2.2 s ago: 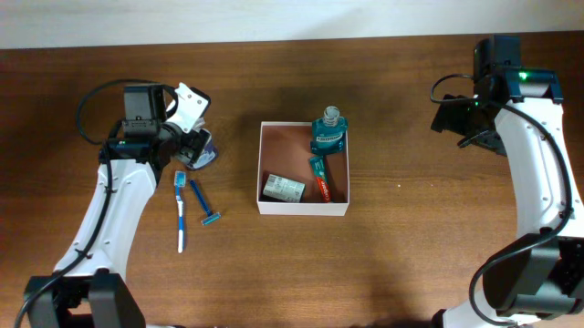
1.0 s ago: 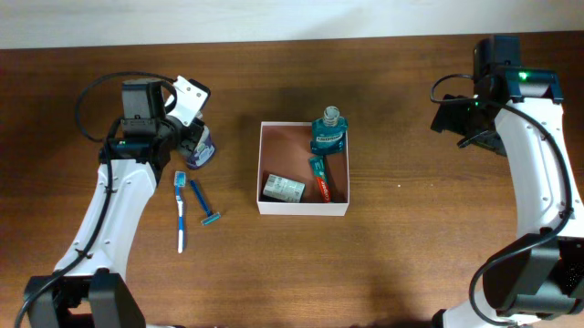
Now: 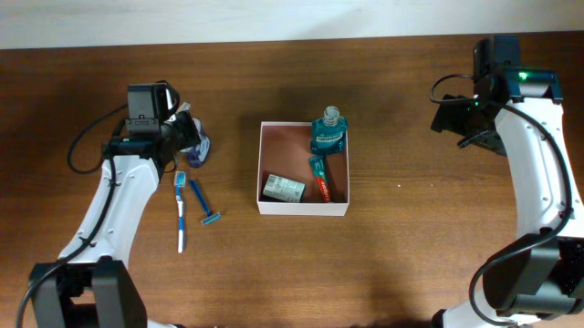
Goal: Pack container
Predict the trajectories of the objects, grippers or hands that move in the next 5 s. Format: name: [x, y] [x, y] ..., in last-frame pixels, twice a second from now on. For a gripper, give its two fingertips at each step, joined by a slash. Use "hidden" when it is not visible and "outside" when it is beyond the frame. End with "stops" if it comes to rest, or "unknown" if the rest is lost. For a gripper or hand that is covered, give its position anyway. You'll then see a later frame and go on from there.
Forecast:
clear soap pump bottle with purple liquid: [194, 142] [194, 140] [194, 138] [194, 135] [192, 133] [194, 133] [197, 135] [197, 122] [236, 108] [271, 118] [278, 136]
robot's left gripper: [172, 132]/[192, 125] [179, 131]/[197, 126] [179, 122]/[192, 119] [176, 114]/[194, 115] [175, 116]/[218, 122] [170, 109]/[212, 115] [184, 107]/[198, 109] [182, 87]/[192, 88] [215, 68]/[224, 72] [268, 86]/[276, 90] [276, 98]/[284, 102]

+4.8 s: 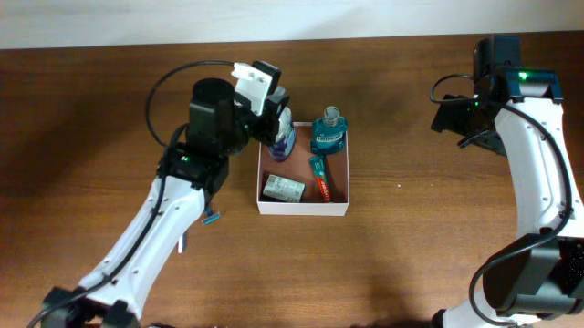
clear soap pump bottle with purple liquid: [280, 131] [276, 144] [278, 141] [279, 138] [278, 143] [279, 142] [278, 141] [276, 139] [275, 137] stops
robot's left gripper: [277, 94]/[285, 98] [271, 102]/[280, 105] [278, 94]/[287, 97] [279, 93]/[287, 96] [279, 101]/[288, 104] [276, 102]/[289, 106] [277, 108]/[286, 111] [267, 103]/[292, 114] [262, 98]/[294, 113] [192, 131]/[233, 130] [180, 188]/[220, 174]

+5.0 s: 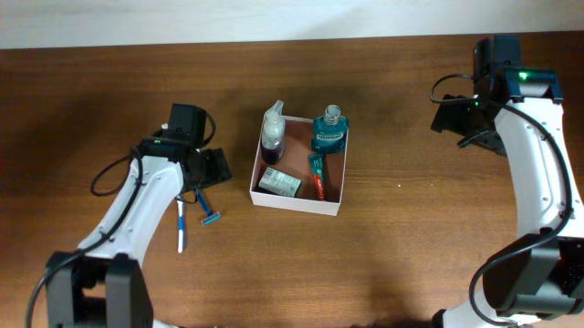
clear soap pump bottle with purple liquid: [273, 135] [273, 135] [273, 135] [273, 135] [276, 135] [280, 136] [285, 137] [288, 139] stops
blue razor: [204, 203] [204, 203] [204, 203] [204, 203] [223, 193] [255, 177] [287, 161] [278, 159] [276, 159] [278, 169] hidden
robot's left gripper: [180, 188]/[220, 174] [195, 199]/[230, 184] [188, 196]/[210, 184] [197, 201]/[207, 196] [200, 190]/[202, 190] [253, 122]/[255, 122] [287, 146]/[290, 146] [271, 140]/[274, 140] [282, 143]/[285, 144] [297, 157]/[299, 160] [307, 157]/[309, 164]

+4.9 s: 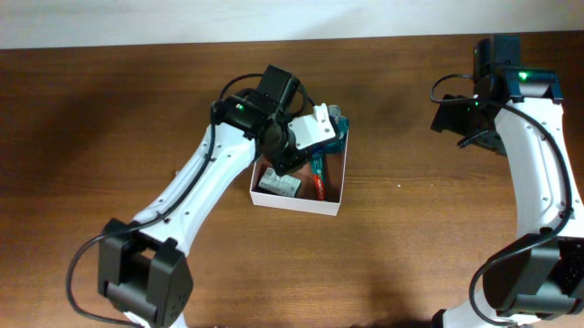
robot's left gripper: [307, 156]/[307, 158] [303, 141]/[317, 180] [309, 119]/[327, 155] [303, 122]/[323, 145] [306, 120]/[323, 139] [302, 117]/[317, 132] [299, 115]/[318, 133] [298, 116]/[310, 128] [293, 113]/[305, 124] [291, 108]/[305, 120] [291, 106]/[305, 118]

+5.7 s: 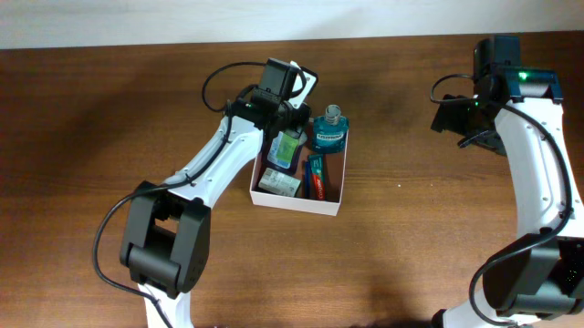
clear soap pump bottle with purple liquid: [287, 147] [284, 138] [285, 134] [286, 134] [287, 134] [286, 134] [285, 134] [286, 131] [287, 124] [288, 120] [292, 118]
blue razor: [307, 179] [301, 175] [298, 172] [297, 171] [297, 171] [297, 171] [294, 169] [294, 167] stops
white open box: [299, 165] [295, 159] [293, 156] [293, 155] [293, 155] [293, 154] [291, 152] [291, 150] stops
red and teal toothpaste tube: [318, 177] [312, 174] [309, 172] [308, 171] [308, 171] [308, 171] [306, 169] stops
small green and white carton: [279, 182] [273, 174] [270, 170] [269, 169] [269, 169] [269, 168] [267, 166] [266, 163] [266, 160] stops
robot's left gripper: [290, 106]/[304, 114] [288, 101]/[296, 105] [285, 81]/[291, 84] [271, 87]/[297, 95] [280, 90]/[305, 95] [286, 89]/[309, 94] [293, 91]/[304, 94] [293, 88]/[306, 90] [292, 81]/[305, 84] [290, 92]/[303, 95] [294, 97]/[307, 100]

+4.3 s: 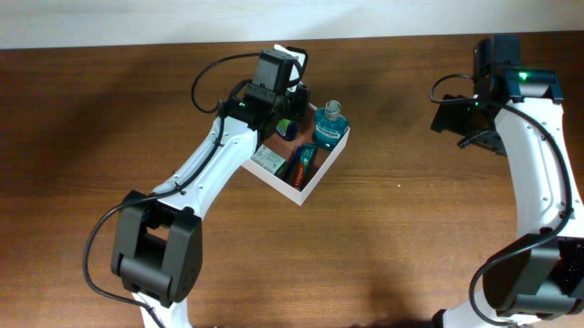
blue razor: [291, 164] [291, 164] [291, 164] [291, 164] [291, 164] [291, 164] [291, 164] [291, 164] [293, 165] [302, 166] [312, 164]
white open box: [290, 147] [290, 147] [290, 147] [290, 147] [290, 147] [290, 147] [290, 147] [290, 147] [291, 147] [298, 150] [306, 149]
teal mouthwash bottle: [330, 127] [330, 127] [330, 127] [330, 127] [330, 127] [330, 127] [330, 127] [330, 127] [331, 126] [333, 122] [335, 116]
red and teal toothpaste tube: [304, 166] [304, 166] [304, 166] [304, 166] [304, 166] [304, 166] [304, 166] [304, 166] [305, 166] [313, 166] [322, 161]
small green and white carton: [266, 159] [266, 159] [266, 159] [266, 159] [266, 159] [266, 159] [266, 159] [266, 159] [267, 160] [275, 167] [287, 171]
robot's left gripper: [291, 89]/[303, 92] [293, 96]/[305, 99] [289, 96]/[301, 99] [285, 95]/[297, 97] [280, 94]/[298, 97] [275, 90]/[298, 94] [267, 96]/[267, 96] [227, 105]/[227, 105] [243, 127]/[243, 127] [246, 153]/[246, 153] [259, 157]/[259, 157]

